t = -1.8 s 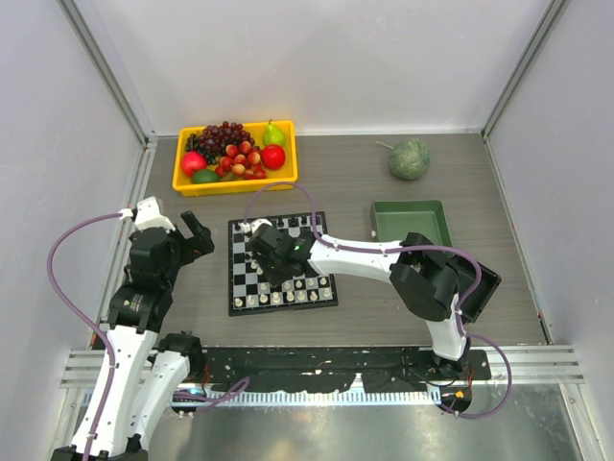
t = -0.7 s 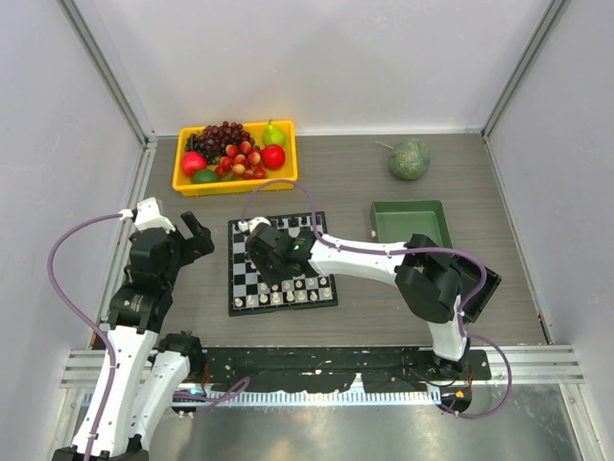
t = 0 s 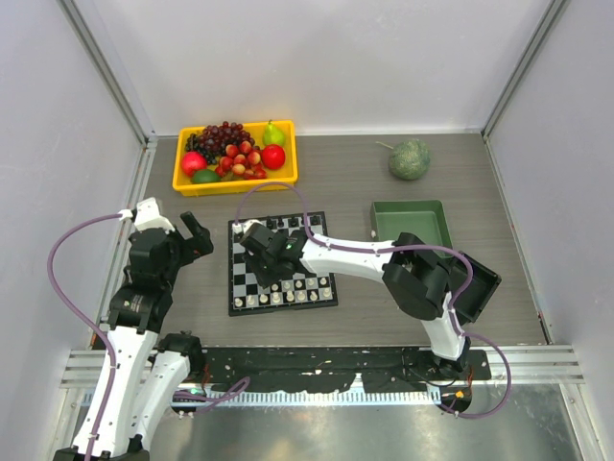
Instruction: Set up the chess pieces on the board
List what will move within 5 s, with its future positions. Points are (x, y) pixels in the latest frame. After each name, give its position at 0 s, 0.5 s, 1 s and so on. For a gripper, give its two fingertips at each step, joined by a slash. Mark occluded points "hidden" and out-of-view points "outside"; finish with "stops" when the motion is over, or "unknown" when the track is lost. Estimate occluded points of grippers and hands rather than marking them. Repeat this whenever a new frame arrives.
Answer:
white pawn: hidden hidden hidden (260, 270) (260, 270) hidden hidden hidden hidden (251, 288) (251, 288)
robot's right gripper: (260, 284)/(266, 280) (260, 284)/(267, 279) (251, 269)/(262, 261) (254, 270)/(262, 264) (256, 270)/(261, 266) (256, 270)/(258, 269) (249, 281)/(250, 280) (249, 286)/(251, 284) (249, 287)/(251, 285) (248, 287)/(255, 281) (247, 268)/(255, 262)

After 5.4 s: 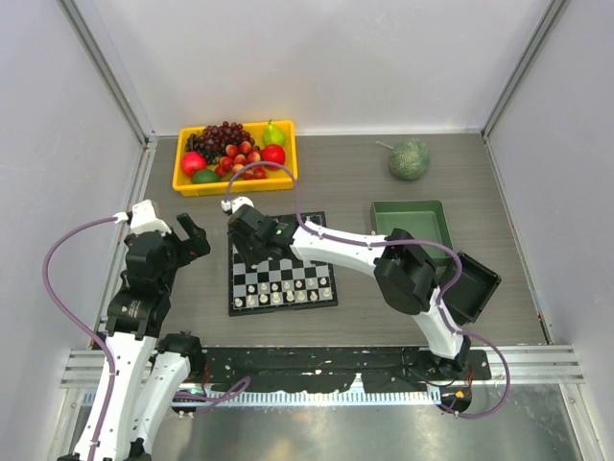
white pawn: (254, 264) hidden hidden hidden hidden hidden (240, 289) stops
robot's left gripper: (169, 242)/(203, 230) (169, 242)/(203, 230) (169, 243)/(202, 230) (169, 243)/(202, 230) (167, 243)/(201, 229) (165, 243)/(199, 229) (164, 244)/(198, 230) (165, 244)/(199, 231) (172, 244)/(205, 231) (182, 242)/(214, 230) (185, 232)/(218, 222)
robot's right gripper: (245, 260)/(254, 254) (250, 266)/(258, 261) (251, 266)/(253, 264) (246, 273)/(248, 272) (240, 284)/(242, 282) (237, 291)/(239, 289) (237, 291)/(244, 285) (242, 264)/(254, 256) (299, 256)/(310, 251) (307, 257)/(318, 253) (310, 219)/(326, 215)

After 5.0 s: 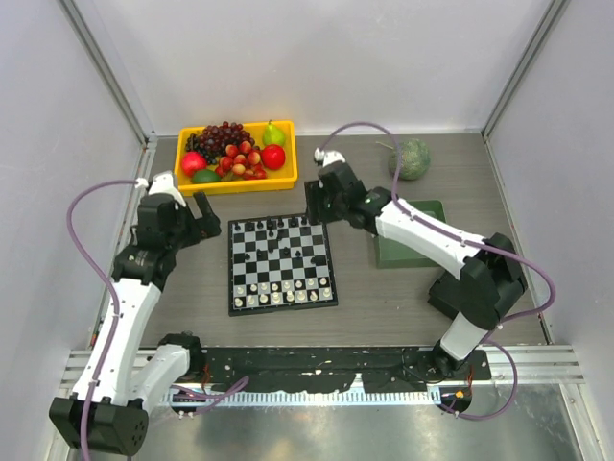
black pawn: (314, 259) (314, 259) (314, 259) (314, 259) (314, 259) (314, 259) (315, 251) (318, 235) (317, 232) (316, 230) hidden
robot's left gripper: (184, 229)/(217, 219) (186, 228)/(216, 213) (201, 239)/(228, 224) (194, 238)/(223, 224) (192, 239)/(222, 225) (191, 238)/(221, 225) (190, 238)/(221, 225) (188, 239)/(218, 226) stops
robot's right gripper: (309, 214)/(326, 210) (314, 195)/(334, 194) (317, 243)/(330, 239) (314, 255)/(323, 252) (310, 257)/(317, 254) (312, 258)/(314, 257) (312, 246)/(314, 245) (318, 228)/(320, 228) (317, 231)/(320, 230) (314, 228)/(318, 227) (312, 227)/(324, 224)

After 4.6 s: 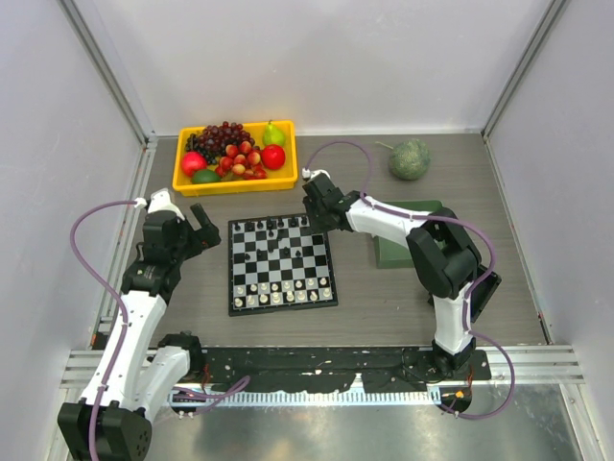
black pawn: (298, 254) (298, 254) (298, 254) (298, 254) (298, 254) (298, 248) (303, 236) (306, 232) stops
robot's right gripper: (313, 229)/(320, 227) (312, 224)/(325, 220) (297, 243)/(307, 239) (295, 251)/(303, 248) (296, 252)/(299, 251) (296, 245)/(298, 244) (299, 228)/(302, 228) (306, 230)/(308, 230) (305, 230)/(308, 229) (304, 229)/(307, 228) (300, 230)/(308, 228)

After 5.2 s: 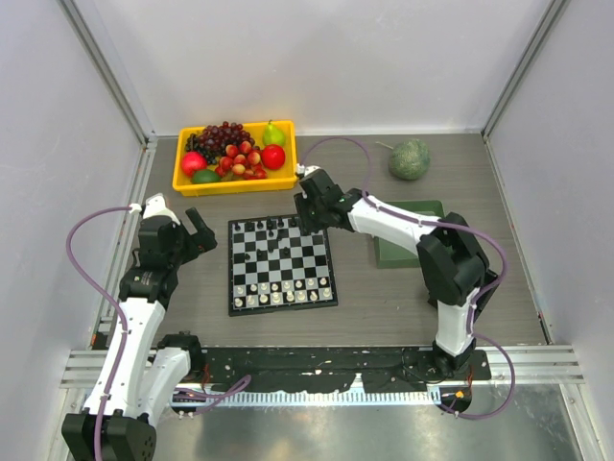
black pawn: (286, 251) (286, 251) (286, 251) (286, 251) (286, 251) (286, 250) (291, 241) (295, 231) stops
robot's right gripper: (300, 228)/(309, 226) (284, 247)/(295, 242) (283, 252)/(293, 248) (283, 251)/(289, 248) (284, 249)/(287, 248) (285, 248)/(287, 247) (291, 237)/(294, 236) (293, 228)/(295, 227) (294, 231)/(296, 230) (292, 231)/(297, 230) (278, 221)/(300, 213)

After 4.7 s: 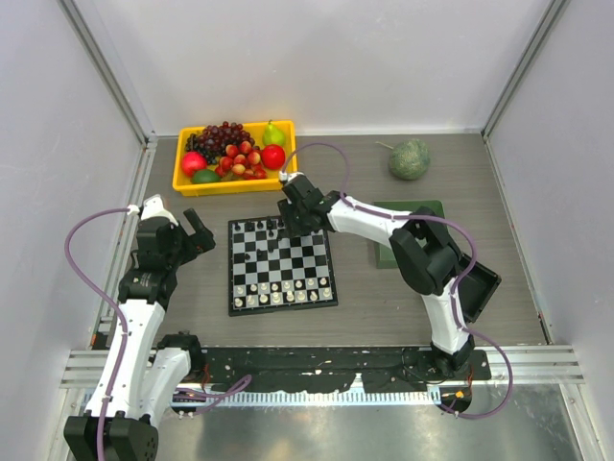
robot's right gripper: (287, 233)/(300, 229) (272, 215)/(299, 204) (287, 218)/(318, 205) (263, 222)/(277, 216) (276, 236)/(287, 231) (278, 235)/(287, 231) (276, 235)/(284, 231) (278, 237)/(282, 235) (281, 234)/(284, 232) (281, 233)/(285, 231) (275, 229)/(291, 222)

